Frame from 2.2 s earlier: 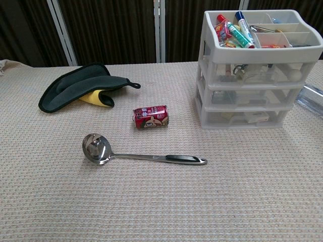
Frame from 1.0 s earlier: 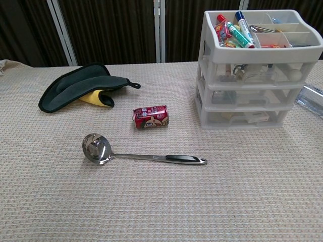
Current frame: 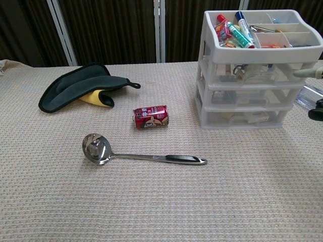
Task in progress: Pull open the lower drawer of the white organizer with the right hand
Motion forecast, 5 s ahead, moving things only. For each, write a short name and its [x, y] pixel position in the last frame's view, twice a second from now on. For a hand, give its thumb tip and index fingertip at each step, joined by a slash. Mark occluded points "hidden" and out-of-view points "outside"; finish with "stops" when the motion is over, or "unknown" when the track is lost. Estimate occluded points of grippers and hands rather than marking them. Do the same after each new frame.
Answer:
clear plastic drawer: [257, 69] [257, 69] [257, 69] [257, 69] [256, 69] [254, 70] [254, 74] [255, 79] stops
right robot hand: [309, 114]/[294, 74] [276, 110]/[273, 81] [260, 103]/[261, 83] [250, 96]/[251, 81] [241, 95]/[242, 82] [236, 96]/[236, 84] [233, 103]/[232, 89] [235, 115]/[232, 95] [249, 124]/[241, 88] [269, 114]/[259, 71] [278, 97]/[272, 62]

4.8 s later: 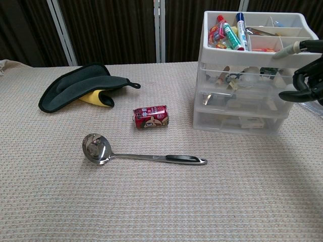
white plastic organizer: [252, 71] [252, 71] [252, 71] [252, 72] [250, 74] stops
clear plastic drawer: [255, 81] [255, 81] [256, 86] [256, 91] [255, 98] [256, 103] [256, 106] stops
white plush toy with black loop: [249, 76] [249, 76] [252, 80] [252, 86] [251, 92] [252, 96] [250, 100] stops
right robot hand: [279, 95]/[273, 57] [277, 101]/[270, 70] [278, 107]/[275, 90] [281, 117]/[276, 98] [283, 127]/[277, 105] [288, 137]/[277, 109] [291, 144]/[275, 95] [295, 122]/[277, 60] [283, 95]/[270, 52] [261, 106]/[253, 78] [250, 107]/[245, 87]

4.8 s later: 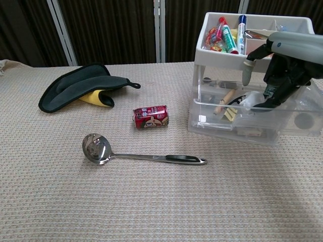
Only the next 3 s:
white plush toy with black loop: [251, 101] [250, 100] [250, 97] [274, 72] hidden hidden [317, 139]
right robot hand: [251, 109]/[245, 85] [247, 104]/[244, 91] [245, 99]/[244, 91] [268, 73]/[270, 63] outside outside outside

